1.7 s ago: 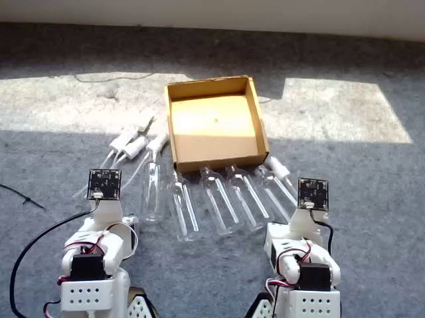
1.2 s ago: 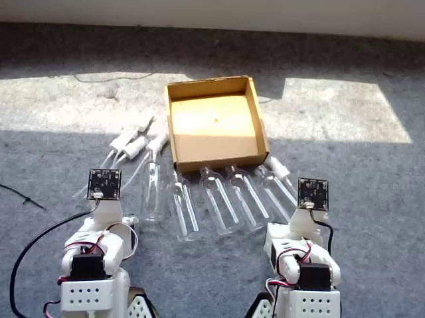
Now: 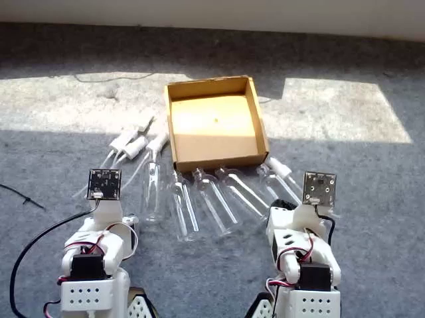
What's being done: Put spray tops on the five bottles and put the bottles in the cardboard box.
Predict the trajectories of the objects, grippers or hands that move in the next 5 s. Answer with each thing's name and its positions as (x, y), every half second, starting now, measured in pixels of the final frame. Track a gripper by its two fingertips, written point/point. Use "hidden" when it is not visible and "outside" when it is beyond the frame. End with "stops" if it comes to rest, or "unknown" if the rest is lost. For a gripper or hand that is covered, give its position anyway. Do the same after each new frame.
white spray top: (292, 180) (292, 180) (292, 180) (292, 180) (292, 180) (292, 180) (292, 181) (291, 182) (293, 180) (297, 178) (308, 165)
clear plastic bottle: (284, 195) (284, 195) (284, 195) (284, 195) (284, 195) (284, 195) (283, 196) (281, 198) (286, 200) (296, 206) (299, 211)
right gripper: (282, 201)/(294, 205) (290, 191)/(300, 191) (285, 183)/(296, 179) (273, 177)/(287, 169) (266, 177)/(289, 163) (268, 177)/(290, 163) (269, 178)/(291, 164) (270, 178)/(288, 165) (276, 175)/(289, 166) (282, 172)/(296, 164) (294, 153)/(308, 148)

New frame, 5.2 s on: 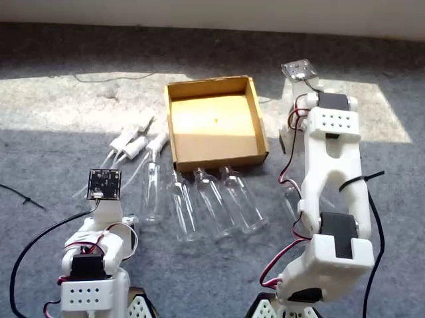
white spray top: (311, 161) (267, 154) (226, 181) (157, 213) (132, 237) (129, 241) (129, 241) (129, 241) (129, 241) (129, 241) (113, 232)
clear plastic bottle: (300, 213) (300, 213) (300, 213) (300, 213) (300, 213) (300, 213) (300, 213) (300, 213) (303, 213) (310, 215) (314, 200)
left gripper: (110, 219)/(118, 219) (110, 219)/(118, 219) (110, 219)/(118, 219) (28, 232)/(36, 230) (3, 230)/(11, 227) (36, 213)/(71, 210) (85, 212)/(121, 216) (100, 221)/(130, 222) (101, 223)/(130, 223) (101, 223)/(130, 223) (101, 214)/(119, 214)
right gripper: (297, 146)/(311, 141) (251, 140)/(266, 133) (210, 171)/(224, 160) (143, 202)/(154, 191) (116, 214)/(136, 195) (177, 184)/(204, 166) (278, 193)/(307, 177) (304, 194)/(335, 180) (294, 199)/(326, 188) (294, 203)/(321, 197) (295, 187)/(324, 181)

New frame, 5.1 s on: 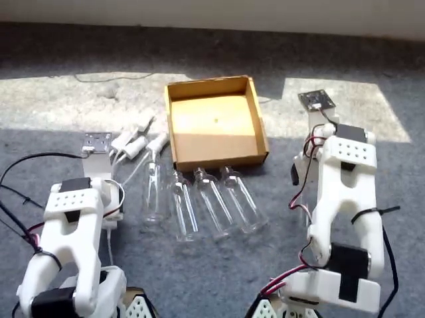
white spray top: (110, 230) (113, 183) (124, 141) (169, 118) (203, 111) (222, 127) (220, 128) (206, 119) (206, 121) (214, 128) (219, 139)
clear plastic bottle: (315, 197) (279, 182) (248, 172) (234, 184) (225, 190) stops
left gripper: (102, 212)/(116, 212) (103, 161)/(120, 161) (114, 115)/(133, 116) (157, 90)/(185, 93) (192, 81)/(223, 86) (217, 97)/(242, 105) (216, 98)/(240, 106) (197, 87)/(227, 96) (195, 90)/(225, 98) (203, 102)/(229, 108) (204, 109)/(227, 113)
right gripper: (296, 182)/(325, 176) (258, 168)/(288, 160) (226, 159)/(255, 148) (211, 170)/(241, 155) (203, 176)/(232, 160) stops

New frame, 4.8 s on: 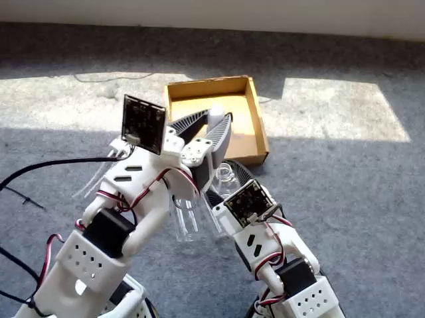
white spray top: (218, 133) (221, 149) (223, 164) (222, 168) (224, 166) (226, 166) (235, 157) (250, 85) (251, 52) (247, 48) (245, 51)
clear plastic bottle: (225, 190) (225, 190) (225, 190) (225, 190) (225, 190) (225, 190) (232, 184) (242, 115) (243, 83) (241, 78) (239, 80)
left gripper: (209, 110)/(231, 114) (197, 107)/(222, 113) (185, 103)/(213, 111) (211, 131)/(236, 142) (199, 123)/(228, 136) (196, 129)/(224, 140) (175, 118)/(203, 127) (119, 136)/(147, 137) (110, 148)/(137, 148) (112, 152)/(138, 152) (112, 152)/(138, 152)
right gripper: (203, 176)/(232, 160) (203, 176)/(232, 160) (203, 176)/(232, 160) (203, 176)/(232, 160) (203, 176)/(232, 160) (203, 177)/(233, 160) (213, 168)/(245, 152) (223, 96)/(260, 83) (228, 63)/(261, 54) (228, 61)/(258, 53) (226, 63)/(256, 55)

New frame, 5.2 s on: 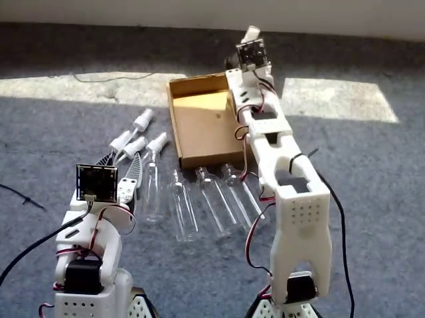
white spray top: (245, 50) (250, 52) (251, 52) (252, 53) (254, 54) (258, 59) (257, 59) (259, 60) (251, 60) stops
clear plastic bottle: (239, 79) (243, 81) (244, 81) (245, 82) (246, 83) stops
right gripper: (226, 61)/(256, 54) (232, 60)/(261, 54) (232, 62)/(263, 55) (233, 64)/(264, 56) (233, 66)/(266, 56) (234, 66)/(273, 55) (233, 68)/(272, 56) (234, 66)/(276, 54) (237, 41)/(280, 26) (254, 3)/(303, 0) (248, 67)/(290, 57)

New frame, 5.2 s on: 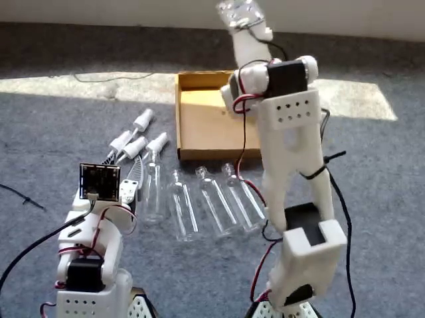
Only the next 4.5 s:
clear plastic bottle: (244, 198) (244, 198) (243, 199) (242, 200) (247, 202) (276, 204) (321, 203) (349, 199) (355, 192) (360, 185)
clear plastic bottle: (217, 203) (217, 203) (215, 204) (211, 207) (208, 210) stops
right gripper: (245, 92)/(286, 79) (237, 156)/(274, 142) (231, 196)/(265, 182) (227, 199)/(259, 186) (230, 202)/(260, 190) (259, 201)/(288, 193) (305, 196)/(333, 193) (331, 190)/(360, 188) (336, 183)/(366, 181) (340, 174)/(371, 174)

